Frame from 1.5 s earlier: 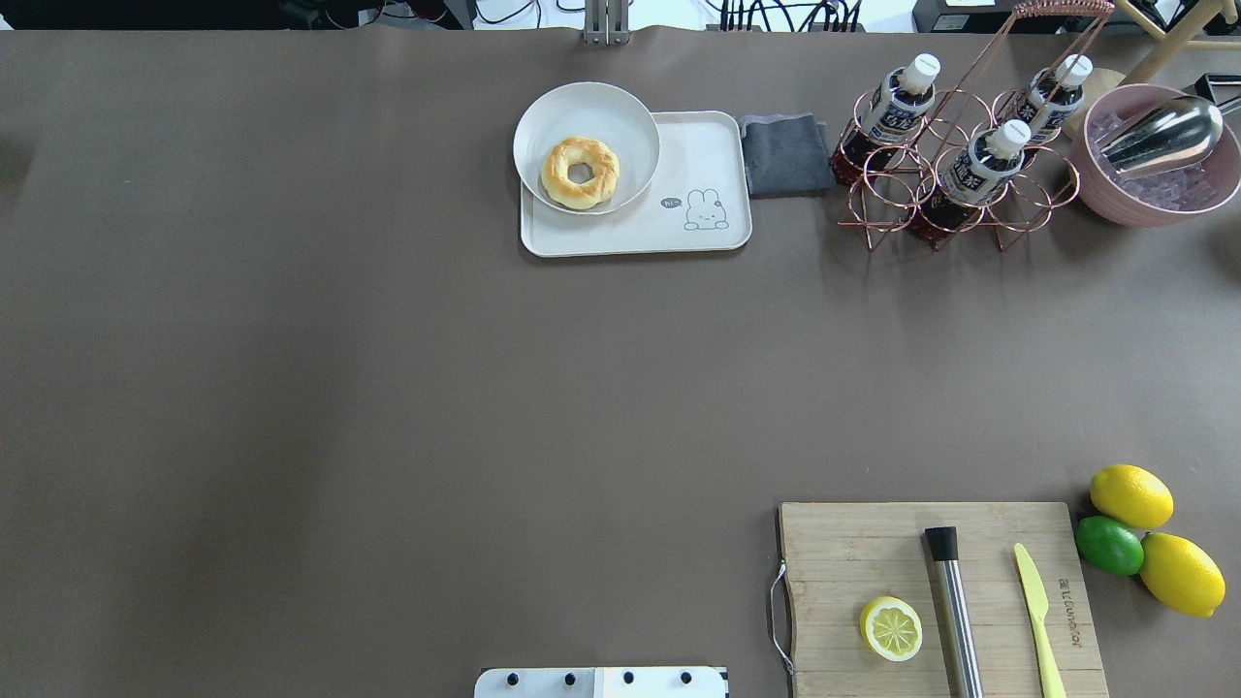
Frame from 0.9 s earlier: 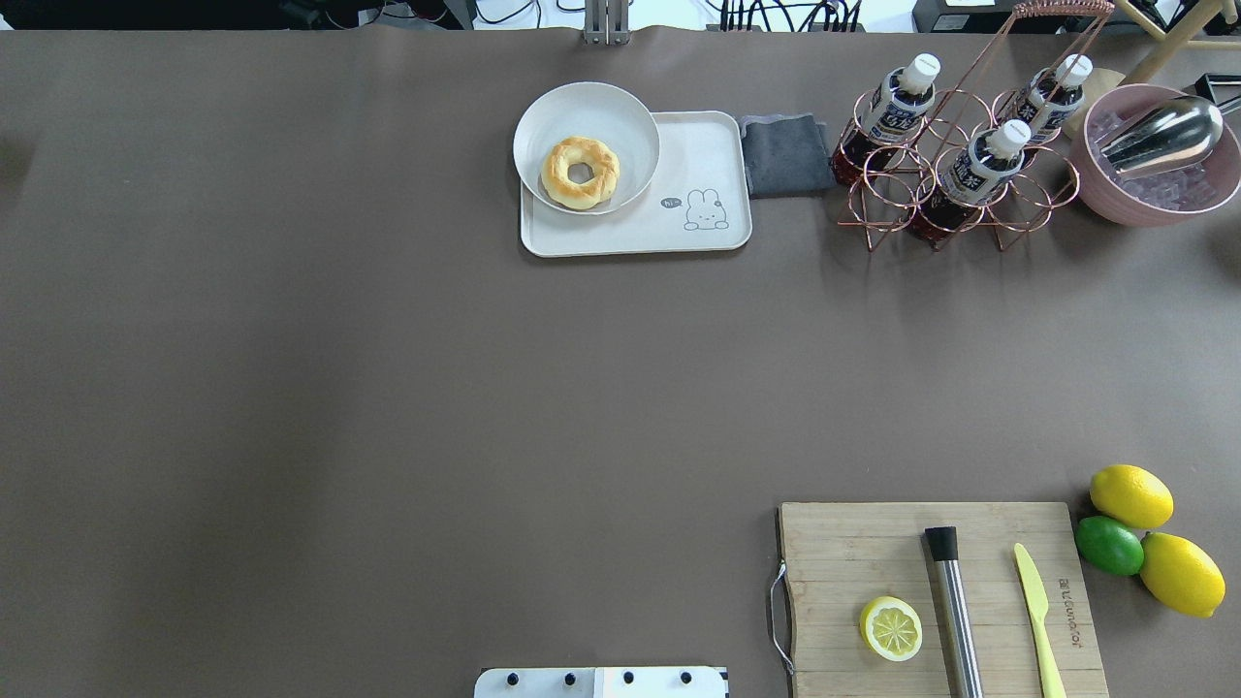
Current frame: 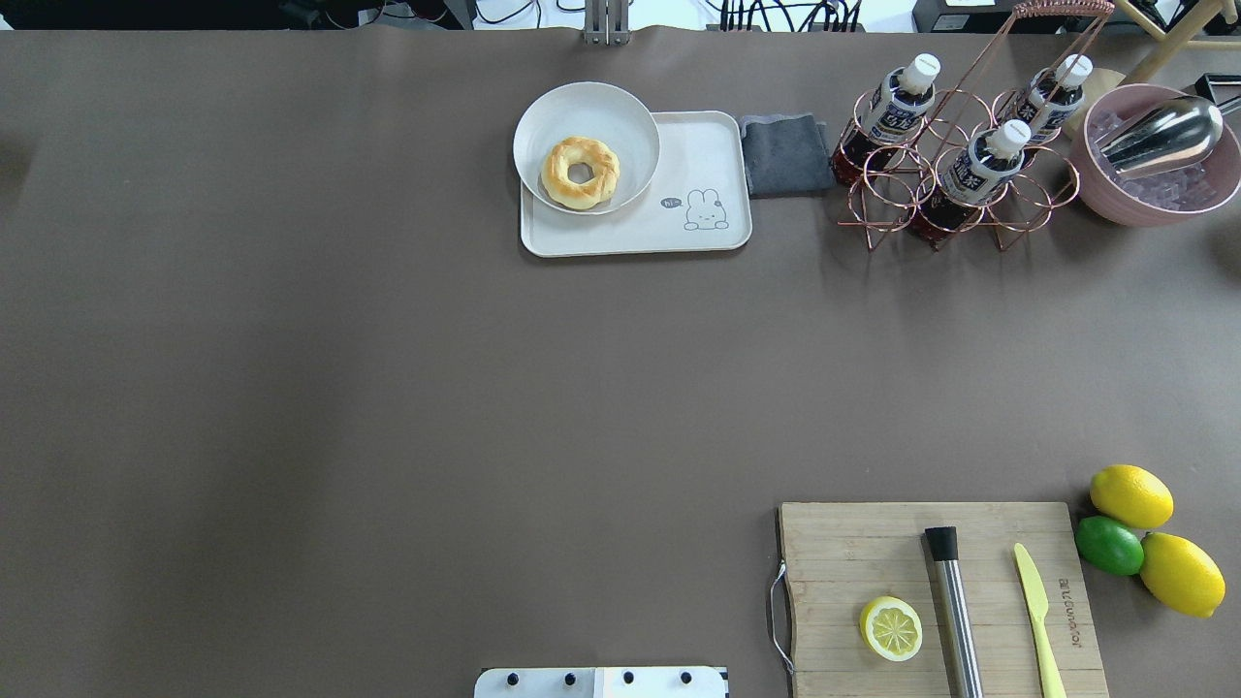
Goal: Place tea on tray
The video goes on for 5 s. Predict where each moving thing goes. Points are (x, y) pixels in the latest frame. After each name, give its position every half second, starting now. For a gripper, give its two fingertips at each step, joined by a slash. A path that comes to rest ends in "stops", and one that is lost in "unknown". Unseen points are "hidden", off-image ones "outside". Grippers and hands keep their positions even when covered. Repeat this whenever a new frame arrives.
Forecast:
robot's right gripper: outside outside outside outside (1091, 179)/(1170, 171) (996, 173)/(1078, 164) (977, 158)/(1054, 147) (979, 155)/(1037, 146) (986, 149)/(1039, 142) stops

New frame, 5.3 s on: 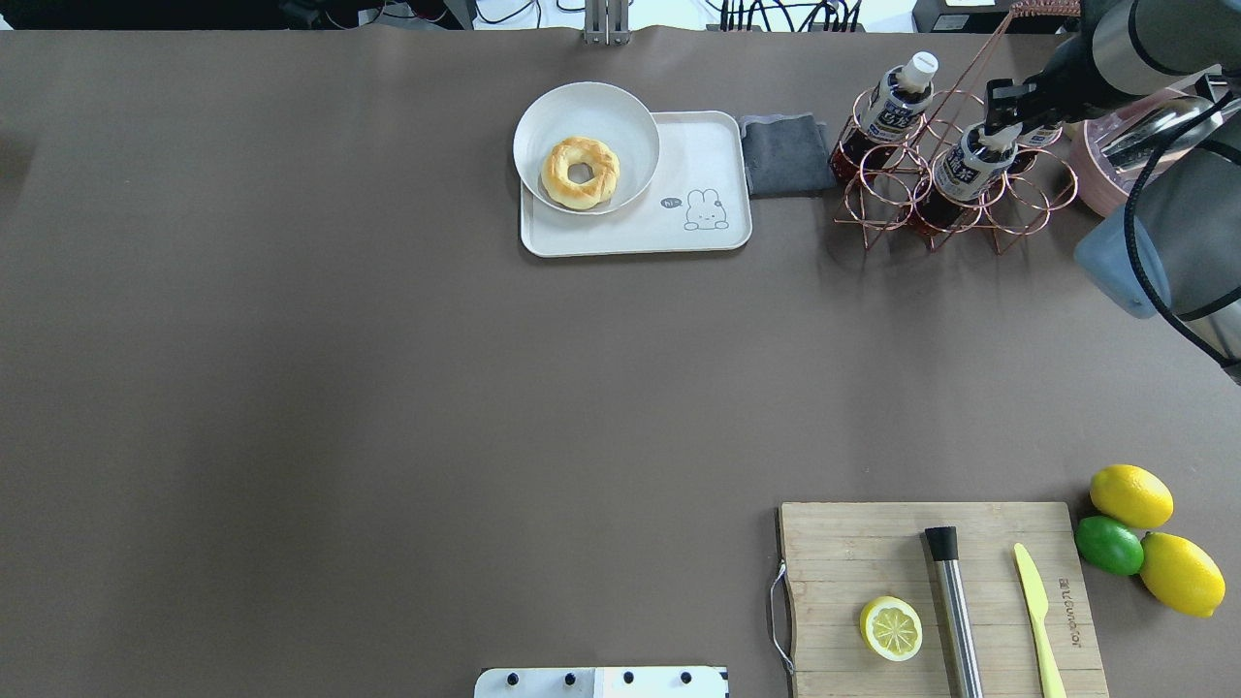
tea bottle with white cap: (968, 174) (992, 144) (999, 101) (941, 75) (837, 101) (742, 167) (682, 249) (624, 328) (621, 343) stops
robot's right gripper: (988, 131)/(1023, 129) (1014, 94)/(1043, 95) (1055, 25)/(1085, 29) outside outside (751, 77)/(786, 83) (648, 195)/(682, 199) (609, 262)/(641, 265) (601, 284)/(633, 286) (594, 291)/(626, 292) (561, 276)/(647, 278)

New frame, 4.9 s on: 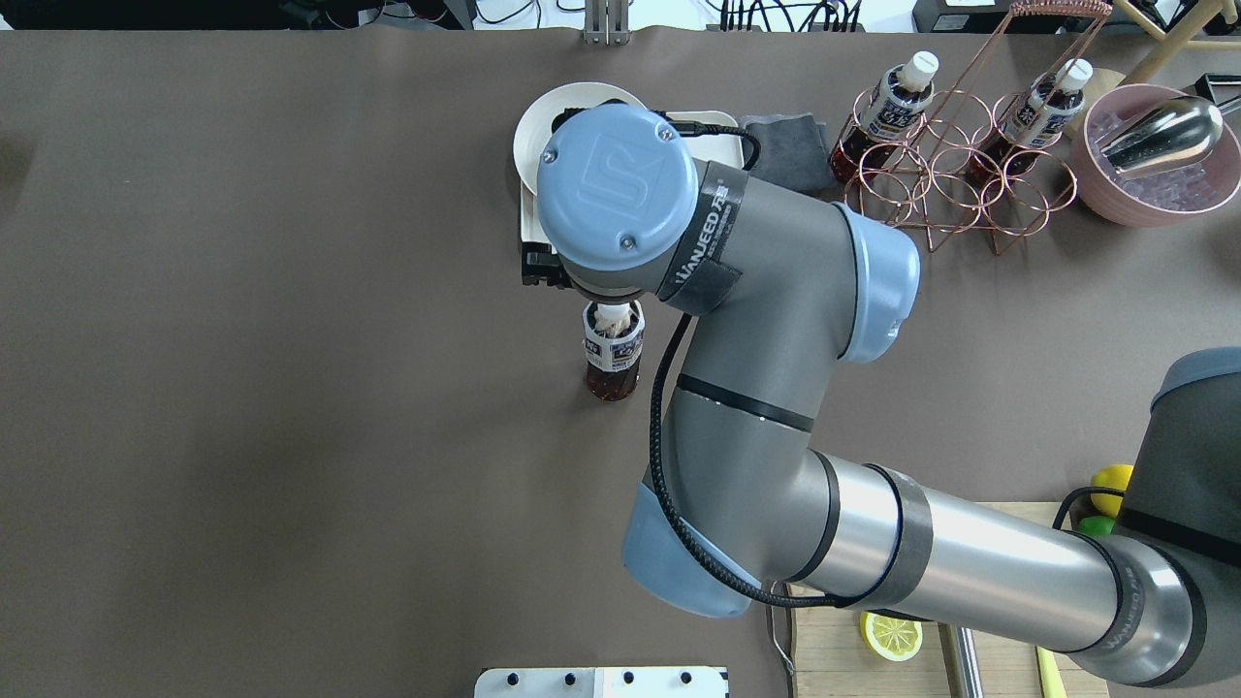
tea bottle with white cap: (613, 349) (613, 349) (613, 349) (613, 349) (613, 349) (613, 349) hidden hidden hidden hidden (686, 213)
robot's left gripper: outside outside (123, 147)/(200, 155) (399, 215)/(490, 215) (534, 267)/(626, 256) (564, 307)/(653, 299) (564, 315)/(646, 309) (576, 320)/(643, 316) (598, 316)/(629, 314) (612, 278)/(645, 276) (670, 160)/(704, 156)
robot's right gripper: (563, 281)/(644, 283) (627, 192)/(721, 195) (827, 167)/(916, 158) (1012, 183)/(1093, 167) (1175, 211)/outside outside outside stops

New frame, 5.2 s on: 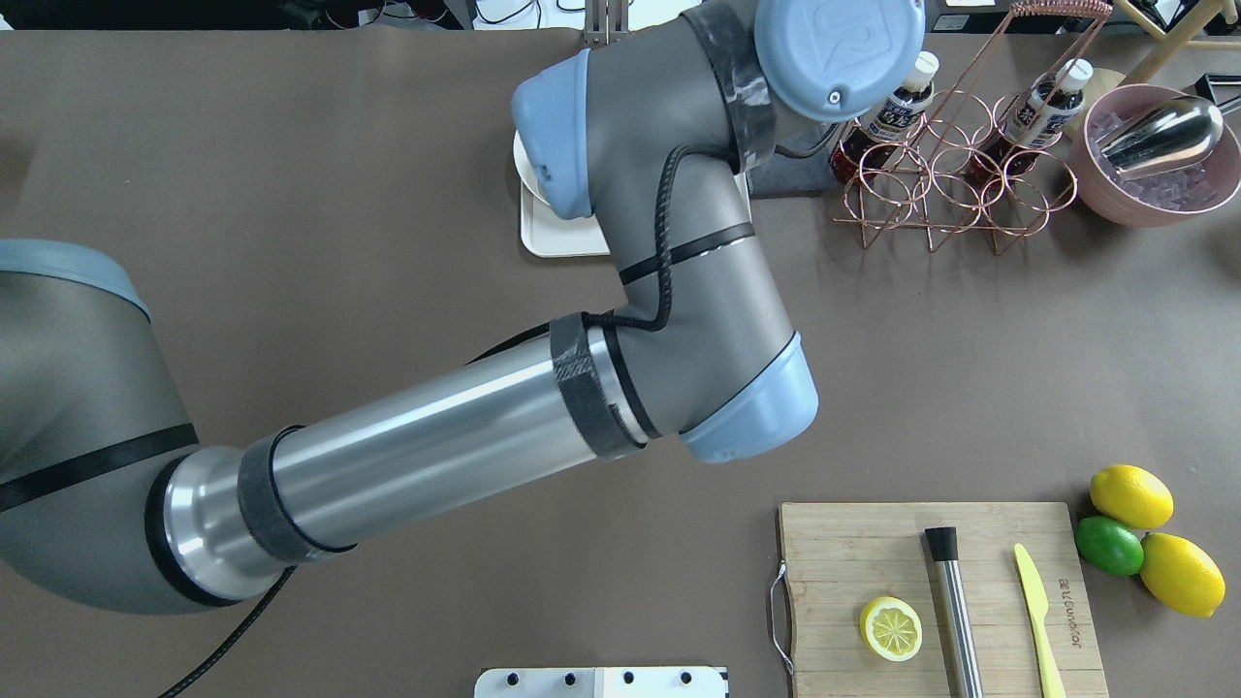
robot's left gripper: (700, 110)/(733, 105) (721, 43)/(752, 38) (706, 54)/(734, 51) (702, 81)/(730, 78) (705, 92)/(733, 89) (713, 95)/(742, 94) (701, 50)/(785, 44) (572, 74)/(661, 71) (305, 142)/(393, 158) outside/(12, 154) outside

